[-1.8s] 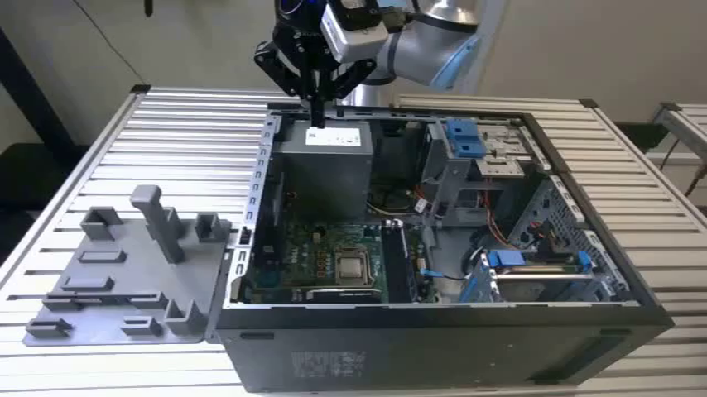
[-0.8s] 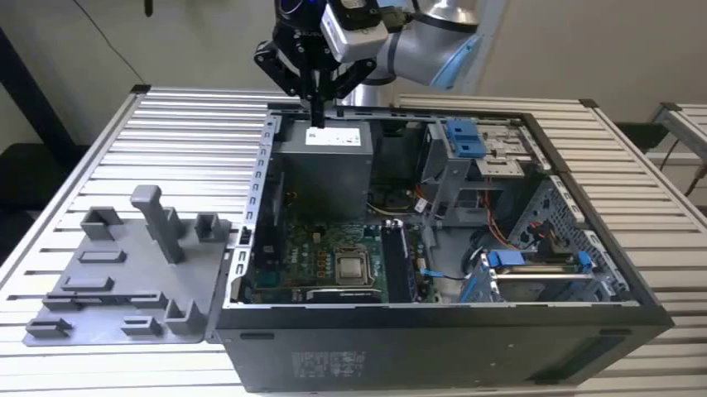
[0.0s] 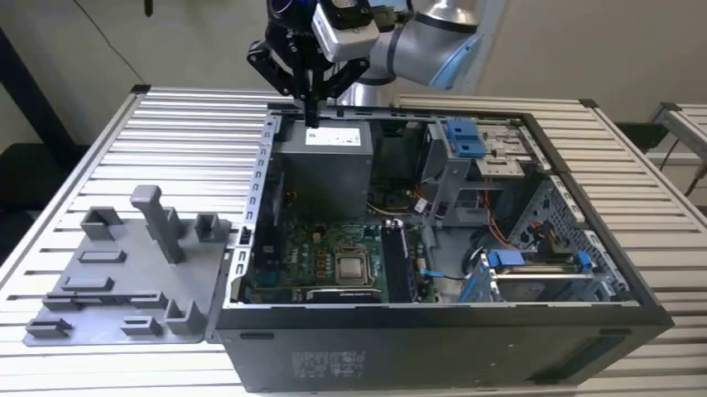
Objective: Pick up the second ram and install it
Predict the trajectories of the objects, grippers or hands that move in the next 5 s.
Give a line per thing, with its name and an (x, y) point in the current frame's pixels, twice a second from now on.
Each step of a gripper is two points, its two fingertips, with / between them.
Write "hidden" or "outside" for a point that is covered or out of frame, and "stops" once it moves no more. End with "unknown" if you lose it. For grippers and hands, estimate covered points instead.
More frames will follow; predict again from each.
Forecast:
gripper: (313, 121)/(313, 121) (305, 121)/(304, 121) (295, 121)/(294, 121) (288, 121)/(287, 121) (283, 121)/(283, 121) (281, 121)/(280, 121) (280, 121)/(279, 121) (278, 122)/(278, 122) (276, 122)/(276, 122) (274, 122)/(273, 122) (271, 122)/(270, 122)

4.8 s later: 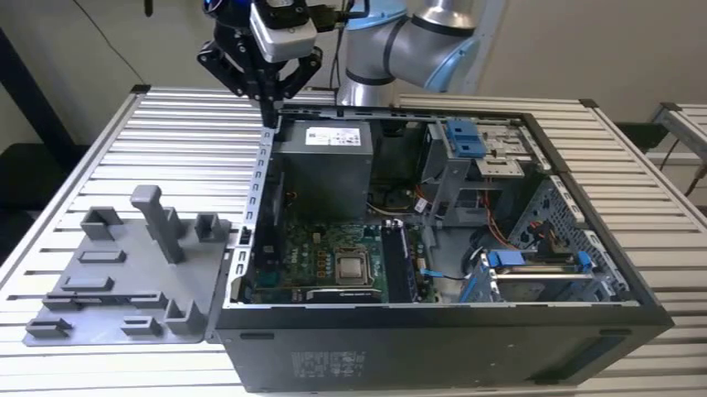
gripper: (272, 122)/(271, 122) (269, 122)/(269, 122) (267, 122)/(267, 122) (265, 123)/(264, 123) (259, 123)/(259, 123) (249, 123)/(249, 123) (239, 123)/(238, 123) (229, 123)/(228, 123) (218, 123)/(217, 123) (208, 123)/(207, 123) (199, 123)/(198, 123)

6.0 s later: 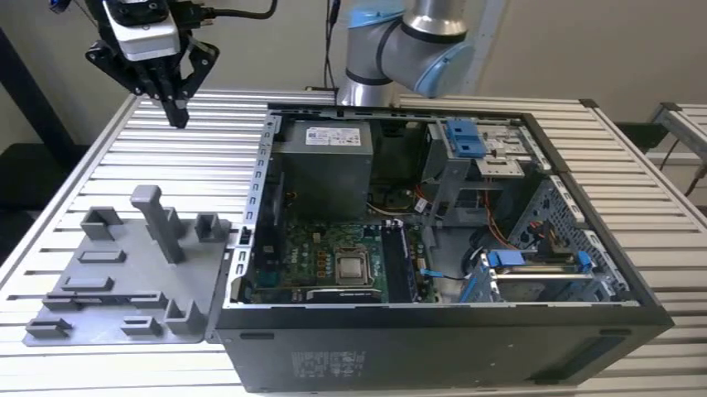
gripper: (182, 123)/(181, 123) (172, 122)/(171, 122) (162, 122)/(161, 122) (154, 122)/(153, 122) (146, 122)/(146, 122) (138, 122)/(138, 122) (131, 122)/(131, 122) (127, 122)/(126, 122) (121, 122)/(121, 122) (109, 122)/(109, 122) (91, 123)/(90, 123)

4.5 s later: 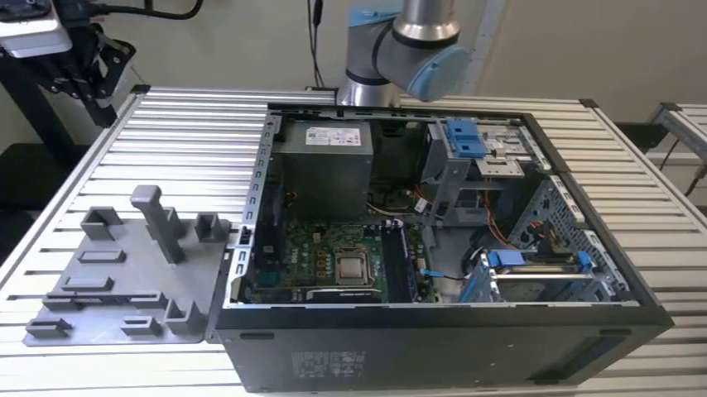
gripper: (109, 122)/(109, 122) (91, 123)/(90, 123) (79, 123)/(79, 123) (78, 125)/(77, 125) (76, 132)/(75, 132) (70, 142)/(70, 142) (62, 154)/(61, 154) (53, 168)/(52, 168) (44, 181)/(43, 181) (35, 192)/(34, 192) (33, 194)/(33, 194)

